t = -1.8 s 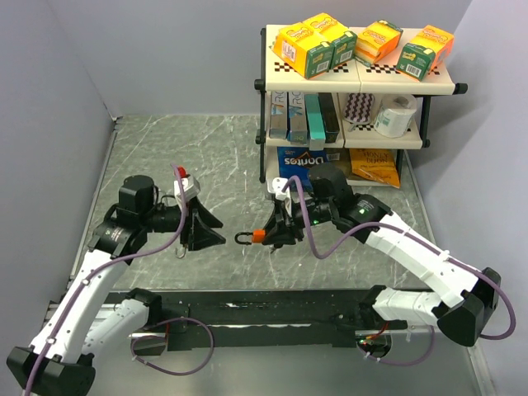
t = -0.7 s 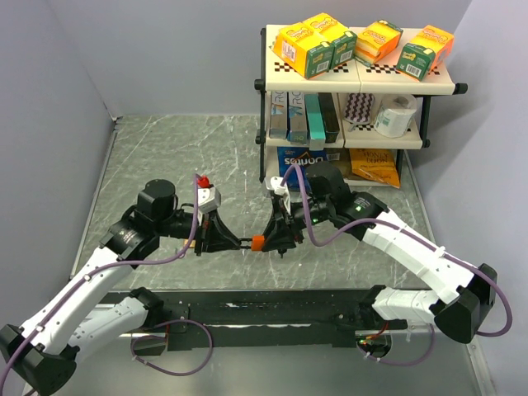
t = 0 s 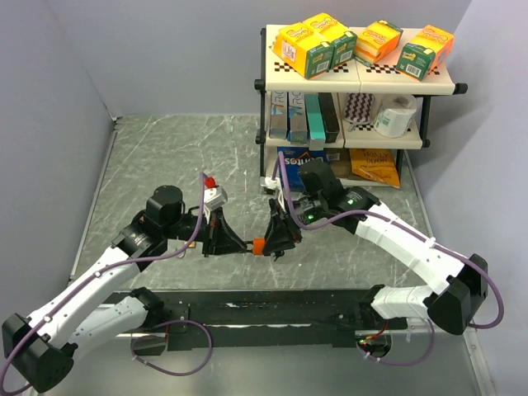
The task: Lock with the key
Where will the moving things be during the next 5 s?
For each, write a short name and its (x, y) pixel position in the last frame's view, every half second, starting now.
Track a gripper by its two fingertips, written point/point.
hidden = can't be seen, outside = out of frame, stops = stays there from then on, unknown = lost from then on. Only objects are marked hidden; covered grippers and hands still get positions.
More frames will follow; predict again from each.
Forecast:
black-headed keys: (277, 252) (278, 253) (280, 246) (278, 248) (276, 247) (272, 245) (273, 248) (274, 250) (275, 249) (290, 238) (317, 230)
robot's left gripper: (248, 249)/(248, 249) (247, 253)/(247, 253) (243, 244)/(244, 255) (245, 236)/(247, 247) (249, 238)/(249, 242) (246, 241)/(246, 241) (244, 244)/(245, 245) (245, 244)/(245, 245) (245, 243)/(245, 244) (241, 242)/(241, 242) (240, 240)/(240, 241)
robot's right gripper: (260, 251)/(260, 245) (261, 256)/(261, 250) (262, 247)/(261, 239) (261, 247)/(259, 239) (260, 247)/(259, 239) (266, 248)/(264, 228) (274, 244)/(272, 230) (272, 244)/(270, 232) (271, 242)/(271, 242) (292, 233)/(292, 233) (319, 226)/(319, 226)

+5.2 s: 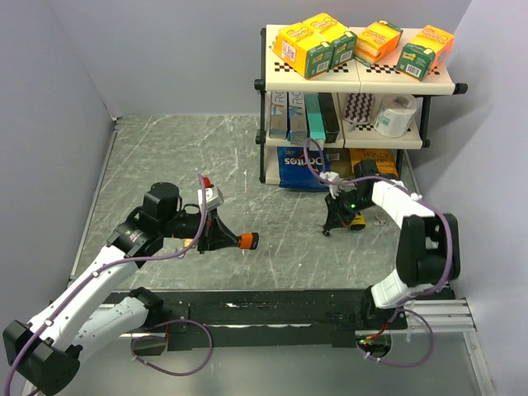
orange padlock: (246, 241) (238, 235) (232, 237) (230, 251) (232, 258) (231, 259) (229, 257) (269, 238) hidden hidden (307, 219)
robot's left gripper: (238, 242)/(238, 242) (233, 239)/(233, 240) (221, 234)/(221, 234) (223, 252)/(223, 252) (226, 258)/(226, 258) (226, 257)/(226, 257) (225, 254)/(224, 257) (217, 236)/(216, 257) (202, 190)/(224, 213) (183, 186)/(208, 189) (183, 193)/(208, 193)
robot's right gripper: (327, 227)/(327, 227) (327, 221)/(335, 214) (321, 220)/(330, 209) (285, 243)/(287, 217) (250, 267)/(244, 236) (235, 270)/(232, 244) (233, 264)/(232, 248) (264, 245)/(268, 232) (293, 233)/(304, 227) (301, 221)/(315, 220) (301, 221)/(315, 221)

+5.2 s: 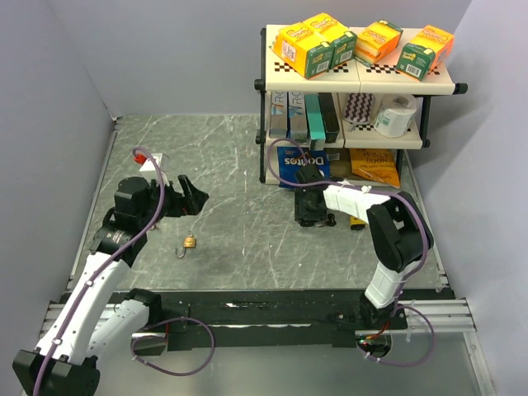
small brass padlock: (187, 245) (187, 245) (187, 245) (187, 245) (188, 245) (189, 245) hidden hidden (237, 249) (239, 255) (242, 261)
robot's left gripper: (182, 195)/(207, 195) (180, 200)/(206, 206) (179, 215)/(198, 231) (180, 226)/(206, 227) (175, 247)/(199, 244) (185, 244)/(203, 243) (186, 244)/(195, 243) (198, 212)/(204, 214) (226, 236)/(228, 242) (237, 258)/(237, 264) (240, 263)/(240, 268)
robot's right gripper: (300, 221)/(315, 221) (294, 216)/(319, 216) (290, 222)/(312, 213) (298, 215)/(320, 200) (298, 213)/(321, 197) (298, 212)/(321, 197) (297, 209)/(319, 191) (288, 211)/(306, 190) (277, 239)/(279, 204) (259, 266)/(252, 245) (251, 274)/(242, 257)

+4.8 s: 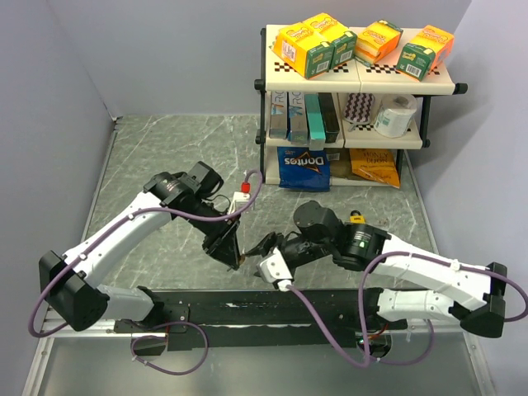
small brass padlock: (241, 260) (243, 262) hidden (251, 243) (254, 233) (252, 233) (252, 232) (253, 236) stops
robot's left gripper: (239, 261)/(239, 267) (241, 264)/(240, 269) (238, 249)/(239, 266) (210, 203)/(221, 229) (231, 235)/(231, 260) (239, 233)/(240, 247) (243, 238)/(243, 243) (242, 246)/(242, 246) (242, 248)/(242, 248) (245, 242)/(245, 243) (246, 242)/(246, 242)
robot's right gripper: (254, 274)/(245, 255) (246, 270)/(239, 259) (242, 263)/(241, 263) (261, 232)/(261, 230) (261, 233)/(261, 230) (259, 231)/(259, 228) (259, 230)/(259, 227) (261, 235)/(263, 210) (266, 234)/(269, 207) (267, 256)/(264, 228) (260, 244)/(260, 239)

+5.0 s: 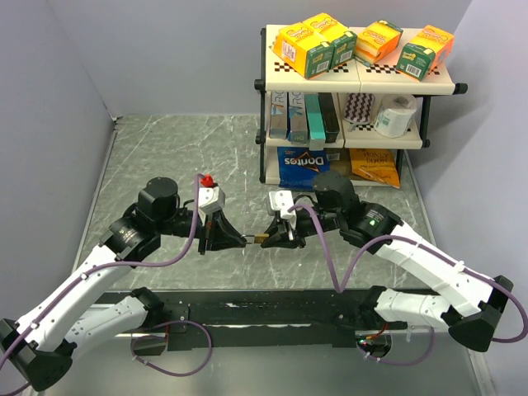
small brass padlock: (256, 239) (255, 240) (256, 243) (259, 246) (259, 240) (249, 237) (249, 237) (249, 237) (240, 228) (226, 210) (221, 216)
small silver key: hidden hidden hidden hidden hidden (262, 238) (262, 238) (264, 237) (267, 232) (274, 228) (266, 226)
robot's left gripper: (246, 242)/(246, 242) (246, 243)/(246, 243) (247, 245)/(247, 245) (254, 251)/(254, 251) (253, 245)/(253, 245) (240, 239)/(240, 240) (241, 239)/(241, 239) (241, 240)/(241, 240) (233, 233)/(233, 233) (219, 214)/(219, 214) (217, 220)/(217, 220)
robot's right gripper: (261, 244)/(260, 240) (258, 246)/(258, 241) (258, 249)/(258, 244) (260, 253)/(260, 249) (262, 249)/(261, 245) (270, 237)/(270, 221) (265, 242)/(264, 229) (262, 236)/(262, 236) (273, 231)/(273, 231) (274, 228)/(274, 228) (265, 224)/(265, 224)

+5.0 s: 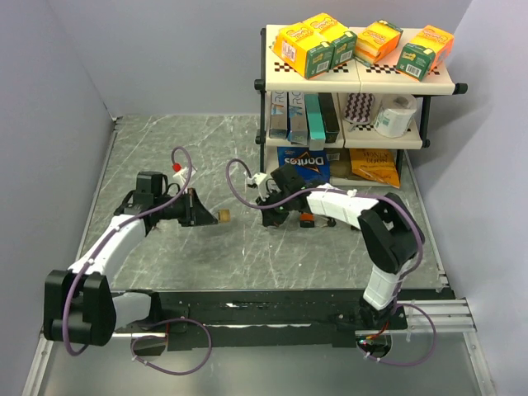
small brass padlock: (221, 216) (221, 217) (222, 216) (228, 226) (225, 225) (221, 218) hidden (253, 226) stops
robot's left gripper: (217, 221)/(217, 221) (217, 222)/(217, 222) (218, 221)/(218, 221) (223, 231)/(223, 231) (225, 231)/(225, 231) (212, 222)/(223, 220) (183, 200)/(200, 190) (179, 198)/(195, 186) (181, 199)/(197, 188) (181, 200)/(197, 189) (170, 187)/(191, 182)
robot's right gripper: (264, 224)/(264, 224) (265, 226)/(268, 222) (256, 220)/(264, 201) (236, 240)/(234, 212) (233, 240)/(231, 219) (231, 228)/(233, 216) (239, 234)/(247, 228) (246, 229)/(256, 225) (248, 227)/(259, 224) (245, 229)/(262, 226) (240, 225)/(262, 221)

